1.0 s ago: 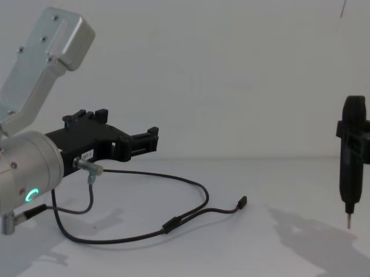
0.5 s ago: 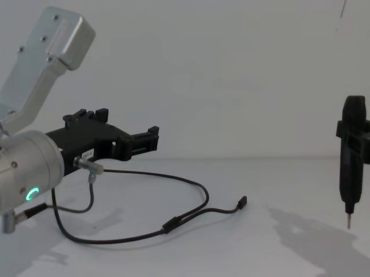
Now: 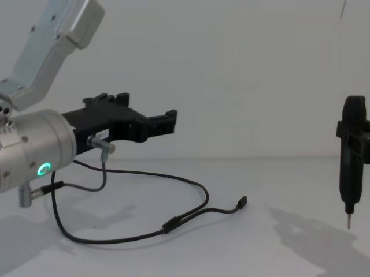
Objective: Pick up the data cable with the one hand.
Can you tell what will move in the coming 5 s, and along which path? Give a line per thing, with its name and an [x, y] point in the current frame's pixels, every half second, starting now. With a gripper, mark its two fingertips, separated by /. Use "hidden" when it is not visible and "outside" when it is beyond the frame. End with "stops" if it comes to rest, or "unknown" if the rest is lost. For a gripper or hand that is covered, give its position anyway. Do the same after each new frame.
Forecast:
left gripper: [174, 122]/[124, 101] [203, 123]/[157, 107] [215, 144]/[170, 129] [226, 164]/[184, 150] [223, 175]/[183, 160] [212, 179]/[173, 161] [220, 195]/[180, 176] [220, 208]/[181, 188] [217, 217]/[181, 196] [218, 225]/[184, 203] [219, 226]/[196, 210]

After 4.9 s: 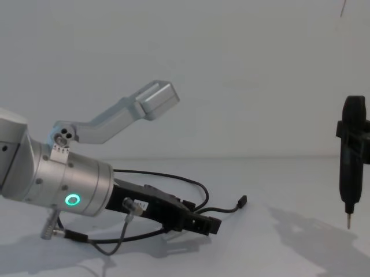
black data cable: [143, 209] [144, 207] [147, 198] [153, 184] [157, 174] [160, 171] stops
black test pen: [352, 155] [352, 155] [352, 155] [352, 155] [352, 155] [349, 145] [336, 105] [322, 88] [308, 72] [297, 61] [291, 58]
left gripper: [219, 227]/[193, 209] [217, 216]/[206, 208] [217, 183]/[210, 178] [222, 153]/[216, 149] [223, 136]/[220, 132] [221, 130]/[218, 127] stops
right gripper: [340, 129]/[364, 128] [340, 129]/[364, 128] [340, 129]/[364, 128] [340, 129]/[364, 128] [340, 129]/[364, 128] [337, 119]/[362, 118] [327, 79]/[352, 81] [314, 63]/[338, 66] [301, 48]/[323, 51] [291, 36]/[312, 41] [286, 33]/[306, 38]

